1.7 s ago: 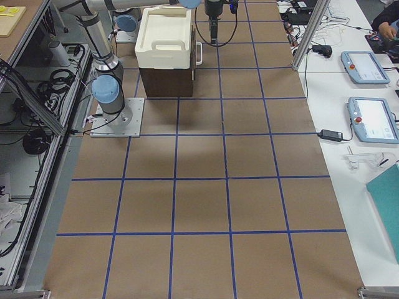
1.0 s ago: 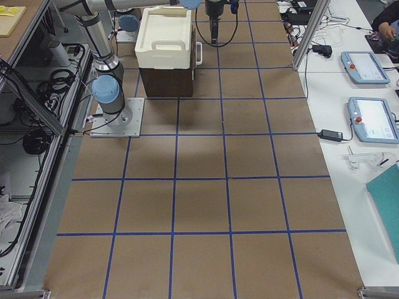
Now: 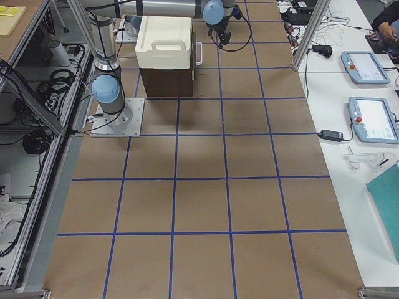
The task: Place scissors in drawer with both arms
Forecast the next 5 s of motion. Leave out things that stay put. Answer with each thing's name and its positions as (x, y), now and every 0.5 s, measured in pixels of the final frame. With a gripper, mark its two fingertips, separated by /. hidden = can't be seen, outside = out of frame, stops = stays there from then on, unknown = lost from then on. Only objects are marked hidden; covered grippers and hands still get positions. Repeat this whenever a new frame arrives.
wooden drawer with white handle: (179, 55) (179, 55) (179, 55) (179, 55) (179, 55) (179, 55) (183, 55) (192, 56) (198, 57) (204, 57) (208, 58)
robot's left gripper: outside outside (222, 4)/(211, 3) (222, 9)/(211, 7) (222, 12)/(212, 10) (221, 13)/(211, 12) (219, 14)/(213, 13) (219, 13)/(215, 12) (221, 10)/(216, 10) (223, 6)/(219, 6) (225, 2)/(220, 1)
robot's right gripper: (210, 36)/(219, 47) (207, 42)/(221, 50) (203, 50)/(217, 54) (200, 53)/(213, 57) (199, 55)/(211, 59) (198, 56)/(209, 60) (202, 57)/(212, 60) (211, 58)/(219, 60) (219, 59)/(227, 60) (224, 60)/(231, 61) (228, 60)/(235, 61)

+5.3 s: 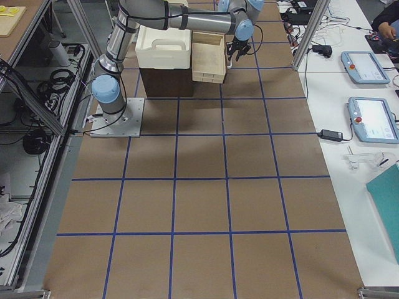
orange-handled scissors: hidden hidden hidden hidden hidden (216, 27) (214, 34) (210, 45) (207, 52) (207, 57) (206, 59)
robot's left gripper: outside outside outside (225, 2)/(220, 2) (225, 9)/(219, 10) (220, 22)/(214, 22) (216, 34)/(210, 35) (212, 44)/(206, 45) (210, 51)/(204, 51) (209, 55)/(203, 56) (209, 56)/(199, 57)
robot's right gripper: (229, 61)/(236, 61) (230, 60)/(237, 60) (230, 54)/(245, 55) (230, 40)/(247, 40) (220, 35)/(237, 38) (209, 33)/(221, 42) (208, 33)/(214, 43) (207, 29)/(209, 40) stops

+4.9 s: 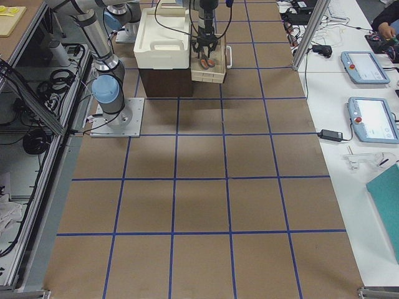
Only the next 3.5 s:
robot's left gripper: (209, 56)/(200, 57) (214, 51)/(201, 53) (227, 37)/(214, 39) (235, 8)/(224, 13) outside outside outside outside

